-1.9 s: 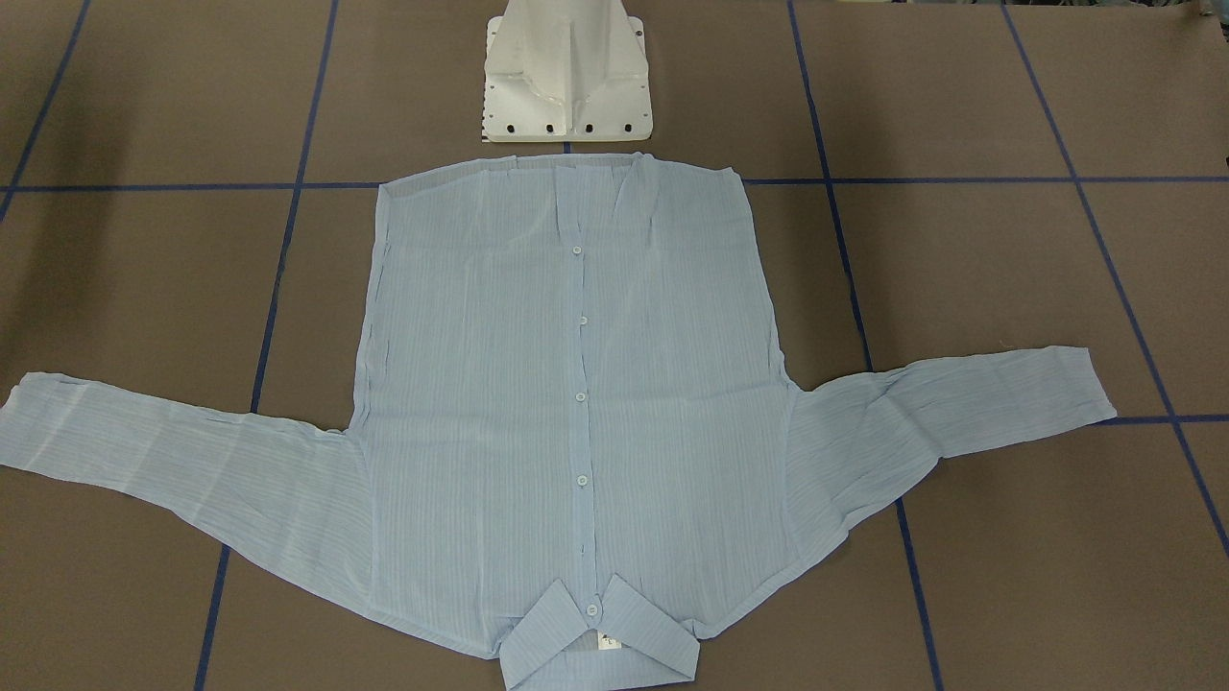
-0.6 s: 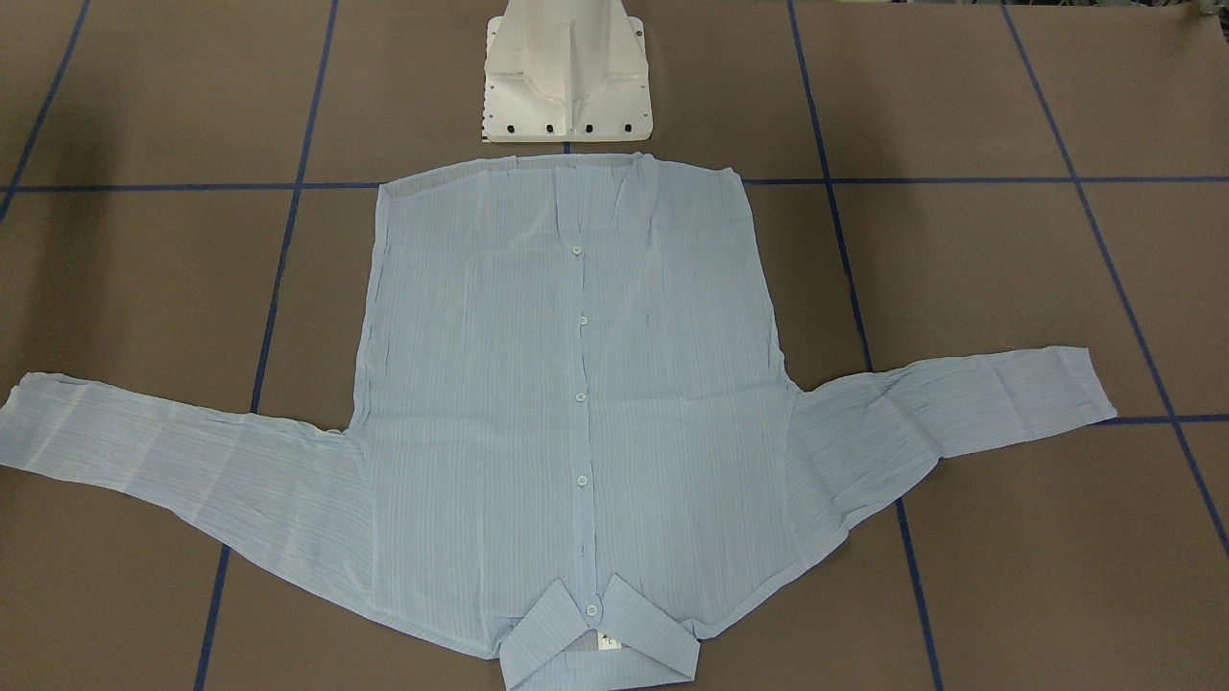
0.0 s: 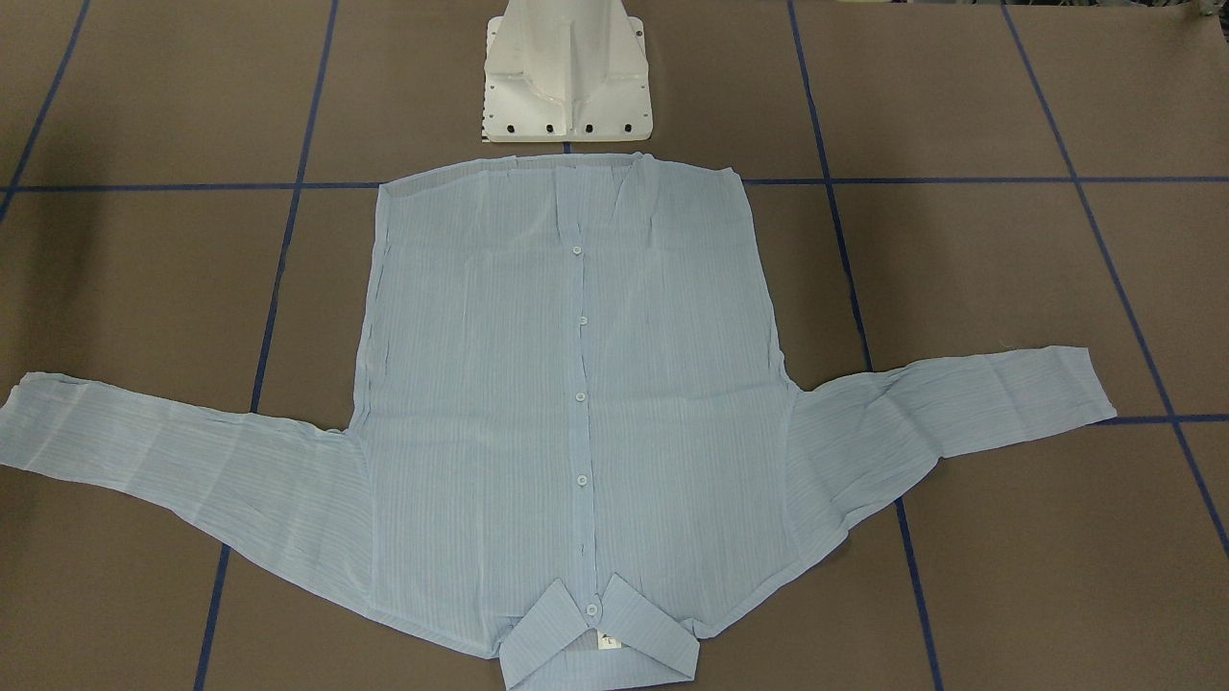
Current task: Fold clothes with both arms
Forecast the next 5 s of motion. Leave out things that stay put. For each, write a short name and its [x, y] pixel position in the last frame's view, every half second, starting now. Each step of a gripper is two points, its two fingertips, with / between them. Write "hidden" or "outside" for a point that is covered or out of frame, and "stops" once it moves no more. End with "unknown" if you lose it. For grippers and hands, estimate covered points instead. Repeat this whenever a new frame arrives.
light blue button-up shirt: [565, 424] [565, 424] [565, 424] [565, 424] [565, 424] [565, 424] [566, 424] [568, 424] [577, 424] [587, 424] [591, 424]
robot's right gripper: outside outside outside outside [7, 455]/outside outside outside [1, 451]/[1, 451] [88, 435]/[88, 435] [302, 429]/[302, 429] [487, 414]/[487, 414]

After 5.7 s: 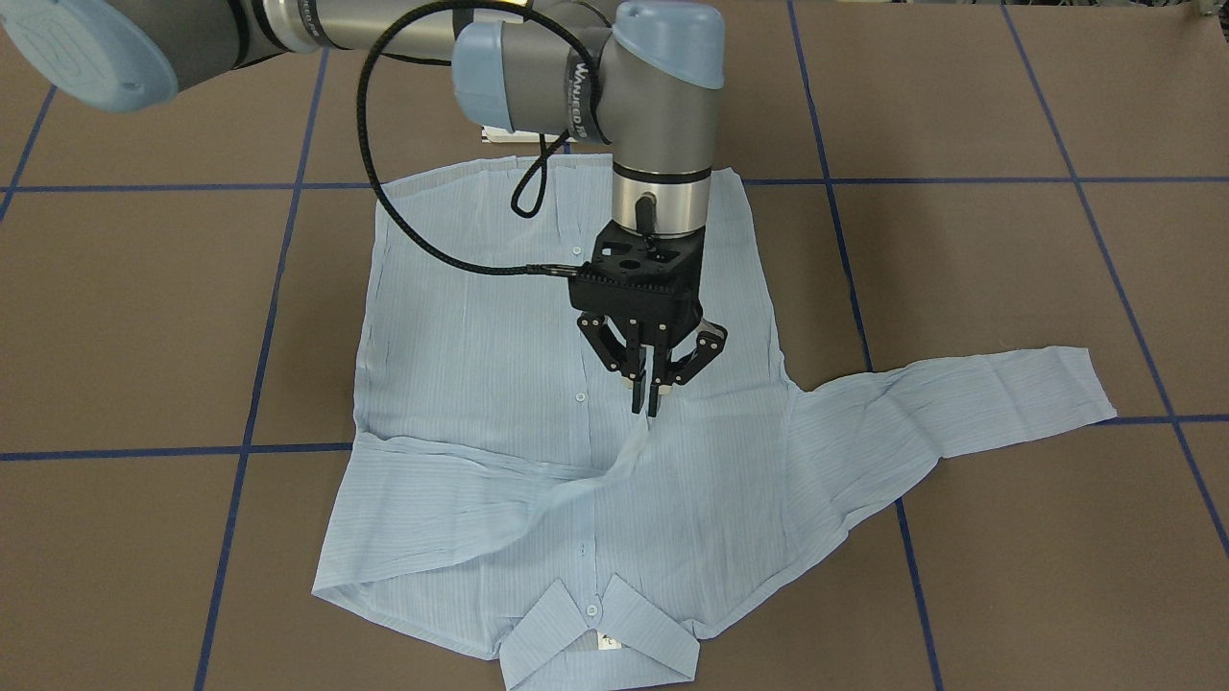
robot's left gripper: outside outside outside outside/[1198, 311] [1166, 363]/[1100, 342] [1120, 368]/[1069, 355] [1101, 365]/[1056, 354] [1098, 363]/[1054, 352] [1095, 362]/[1054, 352] [1073, 359]/[1068, 358] [1044, 347]/[1043, 347]
robot's right gripper: [648, 412]/[643, 411] [715, 421]/[653, 407] [615, 455]/[524, 437] [331, 414]/[230, 419] [114, 361]/[10, 380] [70, 348]/outside stops

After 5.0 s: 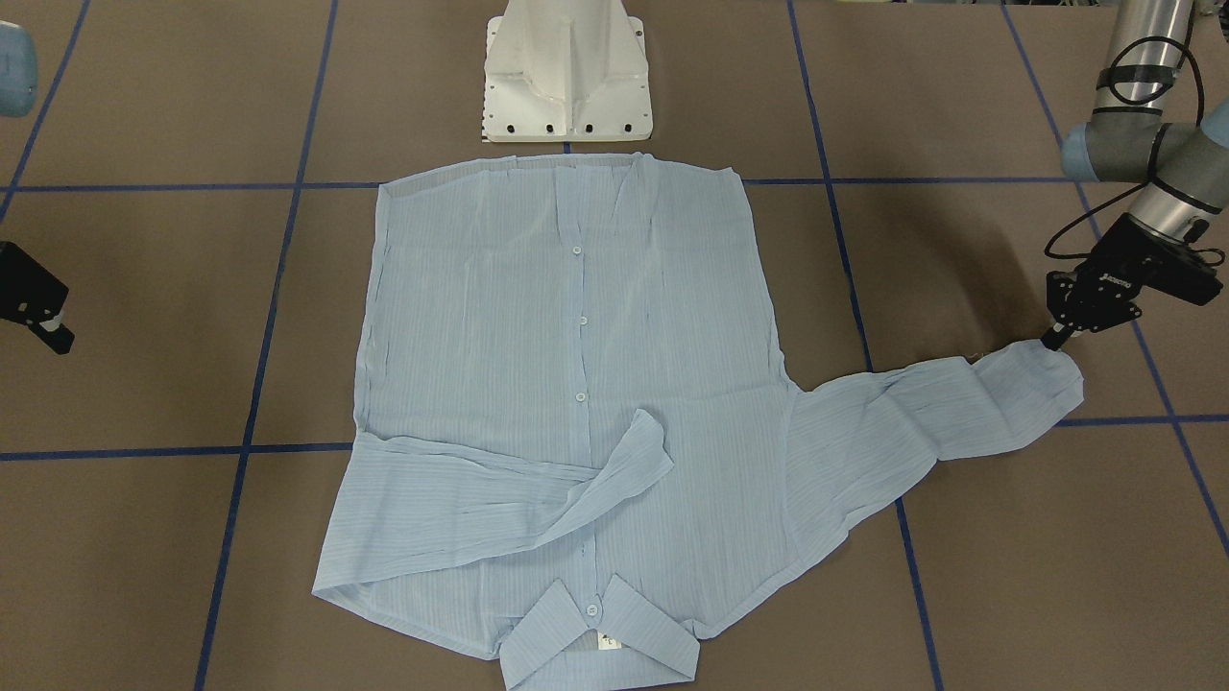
robot's left gripper: [1045, 347]/[1045, 347] [991, 358]/[991, 358] [805, 397]/[805, 396] [613, 383]/[612, 382] [511, 393]/[511, 393] [460, 378]/[425, 367] [505, 359]/[433, 334] [631, 294]/[563, 267] [733, 226]/[670, 203] [766, 204]/[707, 196] [763, 196]/[721, 194]
robot's right gripper: [67, 348]/outside [68, 348]/outside [69, 350]/outside [71, 351]/outside [71, 352]/outside [71, 353]/outside [139, 343]/[46, 354] [324, 249]/[248, 251] [383, 180]/[317, 178] [389, 173]/[323, 172] [390, 172]/[324, 171]

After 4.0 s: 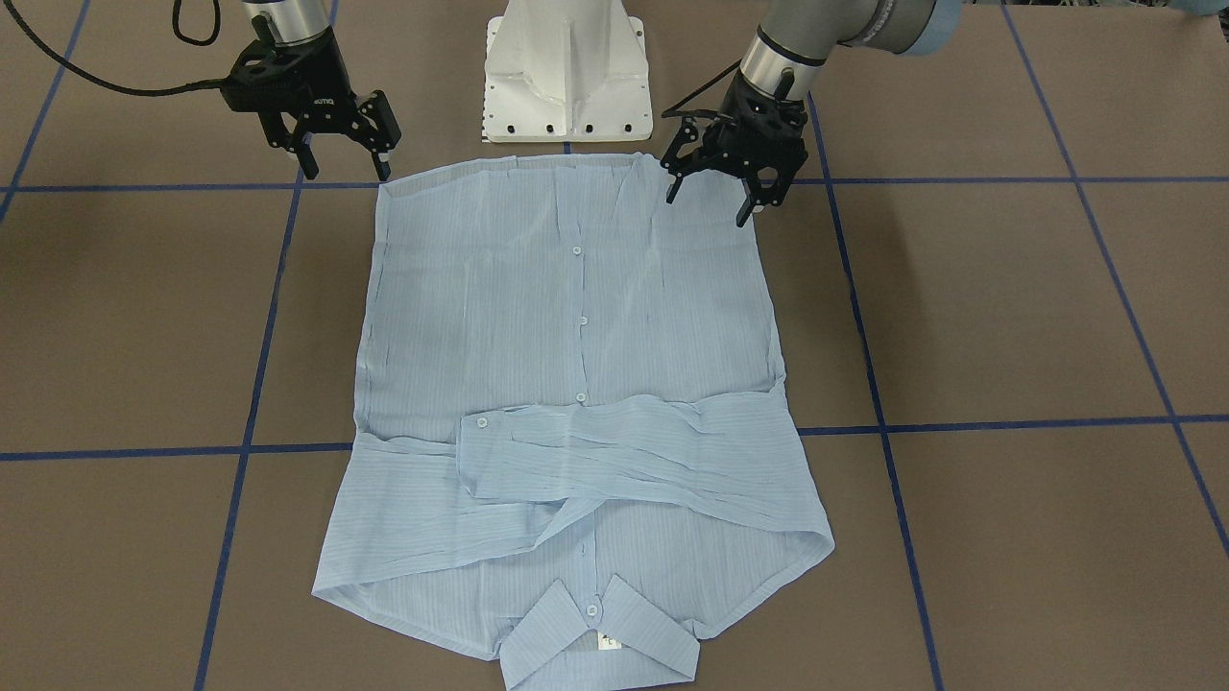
robot's left gripper: [734, 225]/[670, 203] [766, 204]/[707, 196] [763, 196]/[721, 194] [757, 189]/[725, 188] [748, 184]/[726, 183] [737, 181]/[733, 181] [730, 178]/[730, 178] [718, 175]/[717, 175] stops
robot's right gripper: [383, 179]/[317, 178] [389, 173]/[323, 172] [390, 172]/[324, 171] [390, 172]/[324, 171] [390, 173]/[324, 171] [390, 173]/[324, 172] [386, 173]/[322, 174] [371, 181]/[312, 183] [383, 186]/[339, 187] [383, 188]/[355, 189] [389, 194]/[369, 195]

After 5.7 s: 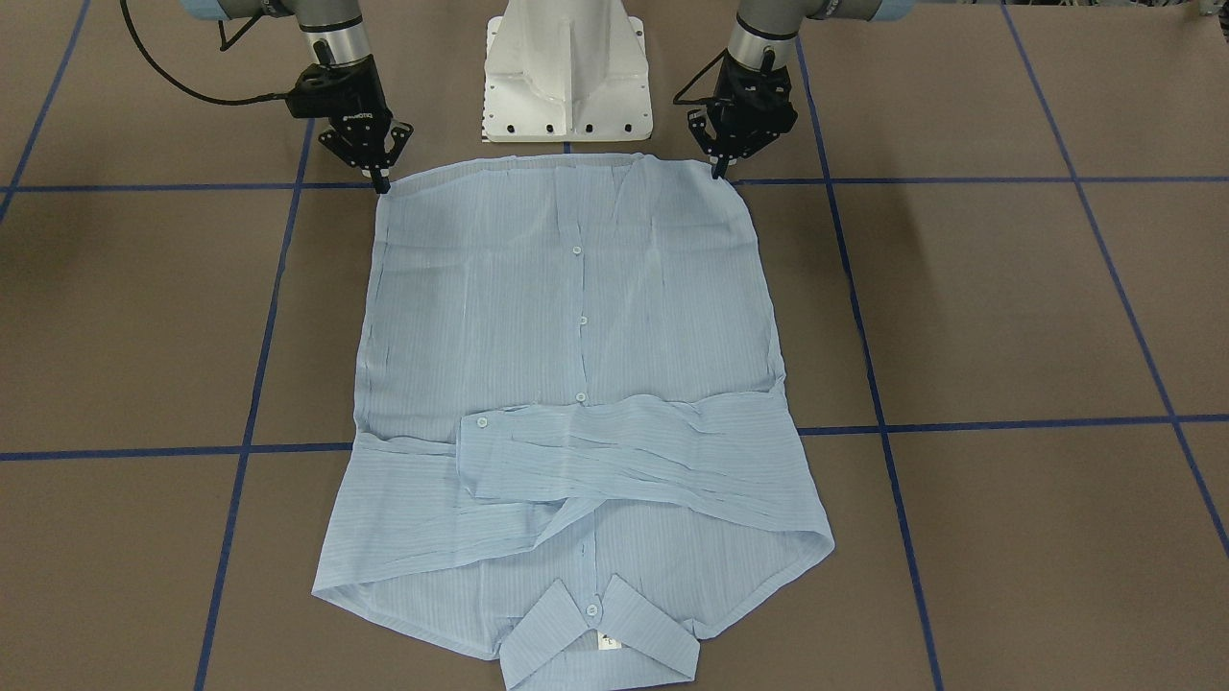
light blue button-up shirt: [572, 420] [567, 366] [565, 326] [566, 295] [568, 329] [570, 365] stops
robot's left gripper: [716, 177]/[716, 177] [716, 128]/[716, 128] outside [712, 106]/[712, 106] [739, 203]/[739, 203] [749, 316]/[749, 316] [773, 408]/[773, 408] [782, 414]/[781, 414] [784, 415]/[783, 414] [799, 398]/[761, 390] [805, 325]/[740, 309]
robot's right gripper: [384, 192]/[384, 192] [385, 127]/[385, 127] [352, 22]/[352, 22] [362, 74]/[362, 74] [361, 179]/[361, 179] [355, 304]/[355, 304] [359, 384]/[359, 384] [345, 400]/[345, 400] [337, 427]/[336, 426] [362, 429]/[316, 421] [370, 411]/[295, 402]

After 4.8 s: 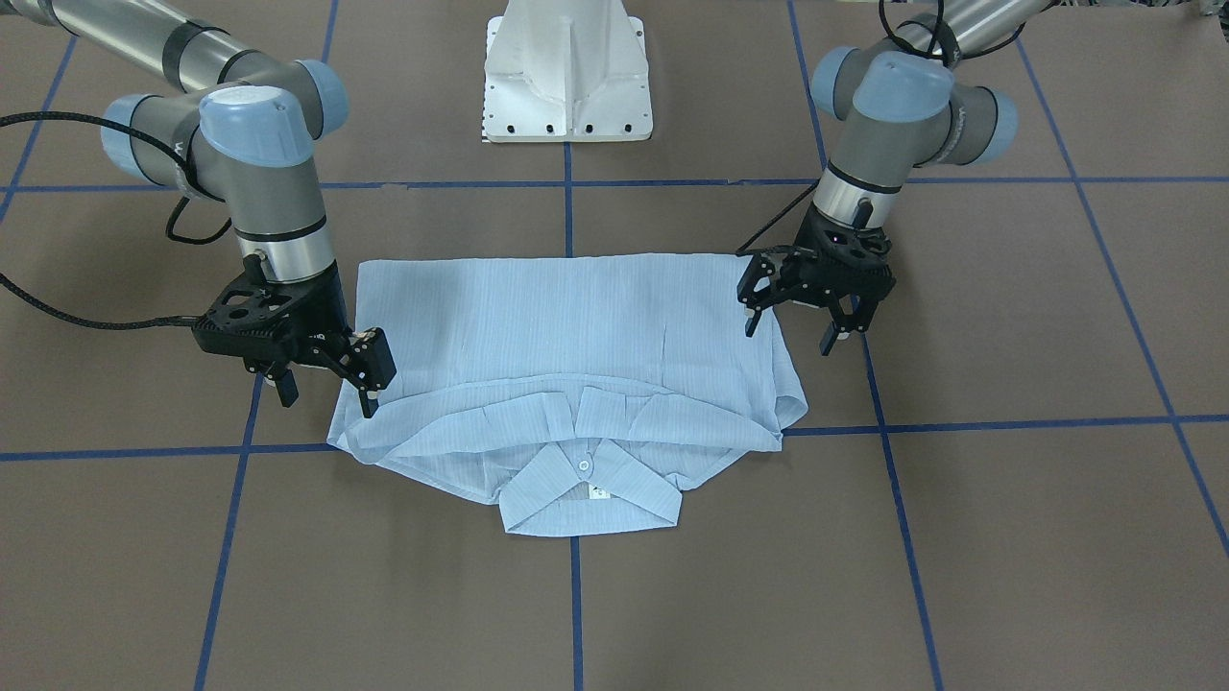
light blue button-up shirt: [570, 374] [570, 374] [570, 374] [574, 373] [605, 393] [672, 445] [729, 489] [737, 499] stops
robot's left gripper: [817, 352]/[750, 335] [778, 292]/[719, 276] [766, 282]/[719, 270] [739, 275]/[735, 274] [797, 302]/[796, 301] [897, 471]/[896, 471] [914, 652]/[913, 652] [949, 649]/[897, 640] [1001, 581]/[910, 562] [1009, 568]/[918, 551] [1006, 568]/[916, 550]
robot's right gripper: [370, 413]/[296, 403] [371, 408]/[297, 399] [371, 408]/[297, 399] [371, 408]/[297, 399] [376, 404]/[302, 397] [402, 380]/[327, 376] [419, 356]/[344, 355] [476, 353]/[405, 342] [578, 424]/[515, 392] [615, 461]/[562, 430] [604, 453]/[568, 431]

